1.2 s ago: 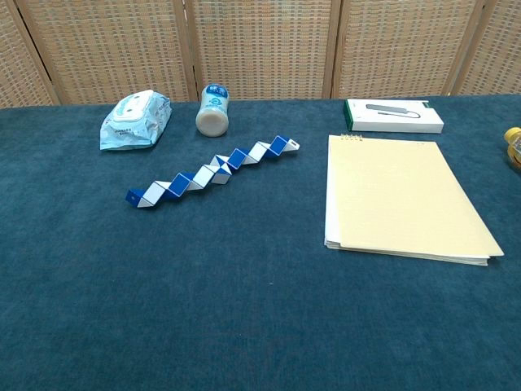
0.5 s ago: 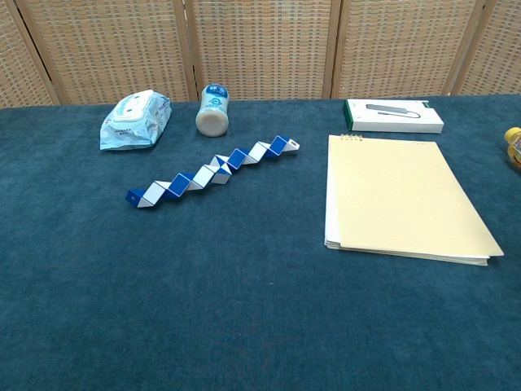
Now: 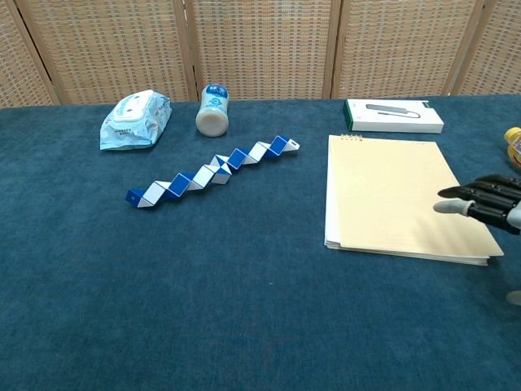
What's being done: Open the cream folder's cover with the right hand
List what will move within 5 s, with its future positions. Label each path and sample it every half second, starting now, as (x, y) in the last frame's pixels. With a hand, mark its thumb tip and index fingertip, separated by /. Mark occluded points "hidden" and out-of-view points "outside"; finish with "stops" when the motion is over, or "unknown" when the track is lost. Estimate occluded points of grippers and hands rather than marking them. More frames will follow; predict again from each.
cream spiral-bound folder: (403, 200) (403, 200) (403, 200) (403, 200) (402, 199) (401, 198) (392, 191) (390, 191) (388, 191) (389, 193) (398, 207)
right robot hand: (508, 297)/(435, 208) (480, 280)/(419, 205) (480, 271)/(421, 201) (477, 266)/(420, 202) (468, 264)/(415, 203) (457, 261)/(406, 204) (444, 226)/(405, 183) (434, 229)/(394, 192) (425, 227)/(393, 204) (424, 223)/(409, 214) (435, 222)/(418, 214)

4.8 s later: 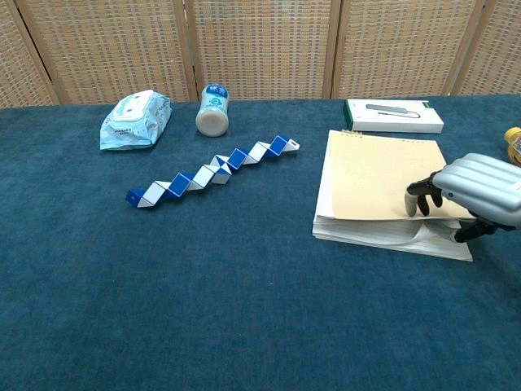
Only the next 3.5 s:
cream spiral-bound folder: (391, 196) (409, 223) (427, 279) (437, 299) (440, 276) (436, 235) (435, 236) (428, 259)
right robot hand: (426, 223)/(411, 215) (449, 220)/(428, 212) (506, 260)/(475, 244) (519, 305)/(513, 292) (494, 196)/(473, 176) (446, 103)/(433, 80) (454, 88)/(445, 62) (460, 120)/(448, 60)

